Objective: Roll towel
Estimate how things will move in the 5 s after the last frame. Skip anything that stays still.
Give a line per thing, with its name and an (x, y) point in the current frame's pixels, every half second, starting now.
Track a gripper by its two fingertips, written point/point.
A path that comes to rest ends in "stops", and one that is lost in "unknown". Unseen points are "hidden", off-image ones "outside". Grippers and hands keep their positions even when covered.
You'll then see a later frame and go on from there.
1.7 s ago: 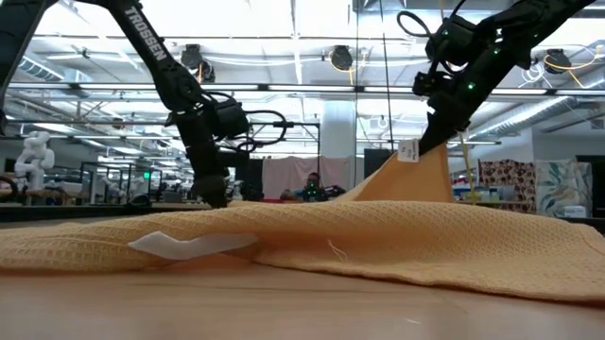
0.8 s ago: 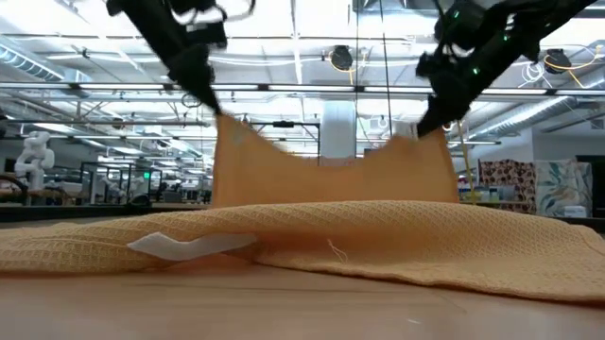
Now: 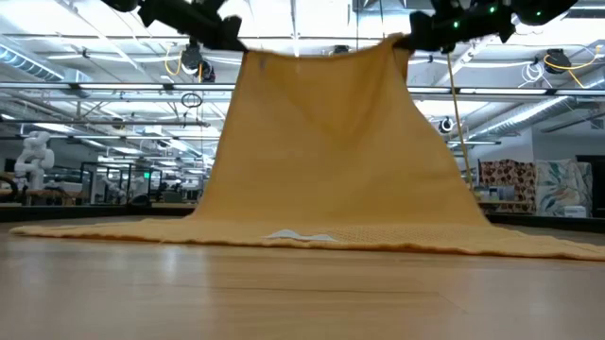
orange waffle towel: (323, 172) (326, 189) (329, 191) (330, 174) (335, 159) (338, 160) (344, 168) (344, 182) (345, 187) (293, 204) (311, 221)
robot's left gripper: (245, 48)/(245, 48) (227, 92)/(227, 92) (214, 108)/(214, 108) (200, 87)/(200, 87) (180, 65)/(180, 65) (155, 61)/(155, 61) (140, 70)/(140, 70) (134, 97)/(134, 97) (138, 105)/(138, 105) (128, 108)/(128, 108) (117, 111)/(112, 108)
robot's right gripper: (393, 45)/(393, 45) (408, 102)/(408, 102) (426, 114)/(426, 114) (454, 77)/(454, 77) (469, 69)/(469, 69) (496, 72)/(496, 72) (534, 89)/(534, 89) (556, 130)/(556, 130) (589, 154)/(589, 154) outside/(592, 149) outside/(579, 135)

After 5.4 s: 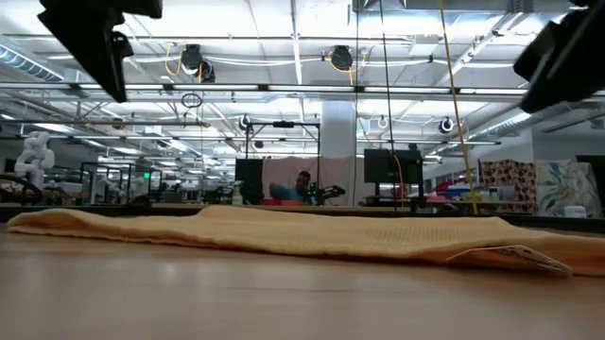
orange waffle towel: (326, 235) (326, 235) (326, 235) (326, 235) (326, 235) (344, 228) (363, 216) (369, 205) (372, 204) (381, 206) (383, 206)
robot's left gripper: (122, 101)/(113, 93) (189, 122)/(192, 115) (158, 155)/(149, 150) (236, 164)/(231, 163) (263, 170)/(260, 172) (295, 118)/(295, 113) (348, 92)/(348, 85) (432, 150)/(464, 159) (441, 168)/(442, 168) (448, 188)/(449, 187) (448, 188)/(448, 186)
robot's right gripper: (554, 85)/(529, 107) (441, 95)/(439, 95) (583, 121)/(540, 139) outside outside/(577, 272) (593, 276)/(588, 276) (494, 148)/(494, 150) (471, 119)/(471, 121) (497, 105)/(491, 117) (596, 131)/(515, 132) (534, 150)/(488, 133)

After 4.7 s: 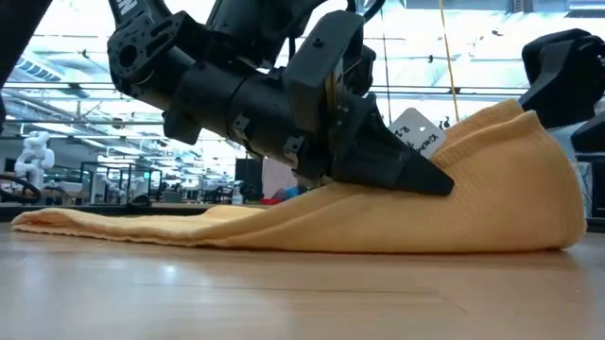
orange waffle towel: (383, 206) (383, 206) (383, 205) (385, 205) (386, 206) (386, 209) (386, 211) (359, 221) (339, 222) (329, 215) (319, 207)
robot's left gripper: (448, 187)/(449, 186) (447, 188)/(448, 187) (447, 188)/(448, 187) (419, 216)/(433, 200) (153, 179)/(117, 192) (28, 204)/outside (36, 217)/outside (31, 233)/(28, 234) outside outside (101, 157)/(99, 157)
robot's right gripper: (568, 143)/(500, 130) (523, 146)/(489, 134) (512, 129)/(499, 127) (508, 136)/(507, 136) (506, 134)/(506, 134) (509, 145)/(509, 145) (510, 148)/(510, 148) (527, 156)/(527, 156) outside outside (595, 129)/(595, 129)

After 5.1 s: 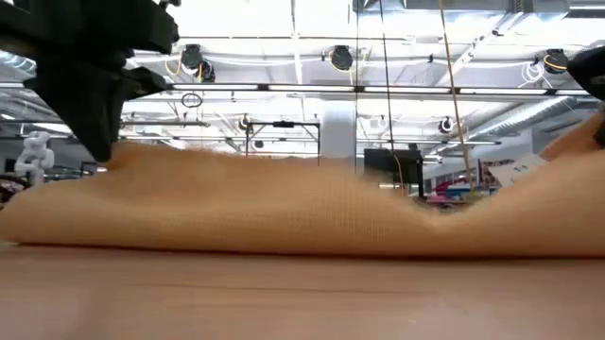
orange waffle towel: (317, 206) (327, 186) (331, 186) (318, 201) (313, 205) (319, 213) (337, 224) (340, 226) (340, 226) (331, 227) (332, 228)
robot's left gripper: (105, 158)/(103, 158) (111, 56)/(109, 56) (145, 124)/(145, 124) (145, 141)/(144, 141) (157, 143)/(157, 143) (171, 153)/(171, 153) (174, 146)/(173, 155) (193, 145)/(194, 148) (146, 216)/(146, 216) (144, 202)/(144, 203) (161, 196)/(161, 196)
robot's right gripper: (597, 137)/(597, 137) (575, 81)/(575, 81) (512, 122)/(512, 122) (491, 156)/(491, 156) (493, 180)/(493, 180) (495, 197)/(495, 197) (511, 201)/(514, 189) (482, 153)/(485, 150) (472, 198)/(472, 198) (474, 241)/(474, 241) (440, 179)/(440, 179)

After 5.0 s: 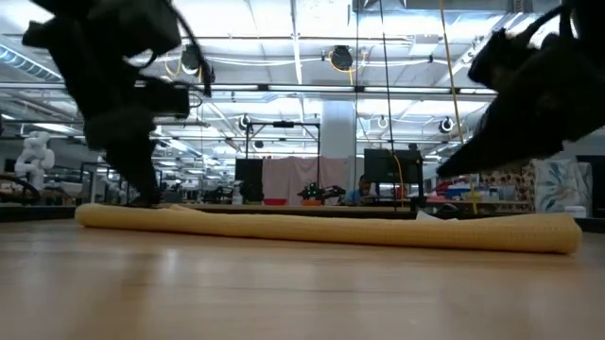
orange waffle towel: (333, 229) (331, 229) (343, 233) (348, 234) (343, 233) (332, 232) (321, 230) (315, 233) (318, 237) (318, 237) (308, 237)
robot's left gripper: (157, 202)/(157, 203) (163, 222)/(163, 222) (223, 185)/(223, 185) (190, 189)/(190, 189) (182, 233)/(182, 233) (199, 218)/(199, 219) (198, 177)/(198, 177) (189, 221)/(189, 222) (231, 196)/(231, 197) (198, 203)/(198, 203) (207, 232)/(207, 232)
robot's right gripper: (439, 174)/(439, 174) (434, 240)/(434, 240) (424, 236)/(424, 236) (411, 173)/(411, 173) (421, 269)/(421, 269) (382, 220)/(382, 220) (393, 168)/(393, 168) (388, 252)/(388, 252) (375, 187)/(375, 187) (413, 196)/(413, 196) (381, 260)/(381, 260)

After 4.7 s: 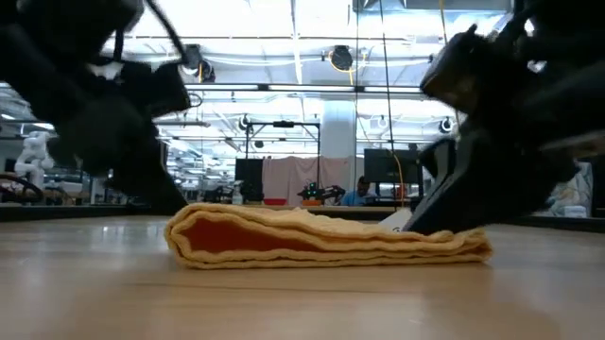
orange waffle towel: (318, 237) (303, 237) (288, 237) (282, 237) (282, 237) (282, 237) (282, 237) (282, 237) (288, 236) (296, 235) (303, 234)
robot's left gripper: (191, 217)/(191, 218) (221, 225)/(221, 226) (211, 199)/(211, 199) (201, 151)/(195, 148) (168, 113)/(90, 95) (63, 101)/outside (169, 181)/(71, 243) (181, 209)/(115, 252) (148, 250)/(143, 253) (182, 227)/(176, 231) (185, 227)/(179, 232)
robot's right gripper: (405, 236)/(405, 236) (370, 257)/(370, 257) (404, 157)/(404, 157) (574, 180)/(516, 176) (600, 171)/(492, 168) (573, 160)/(477, 162) (565, 150)/(474, 163) (564, 157)/(475, 167) outside/(496, 169) (490, 223)/(425, 199) (452, 304)/(396, 265)

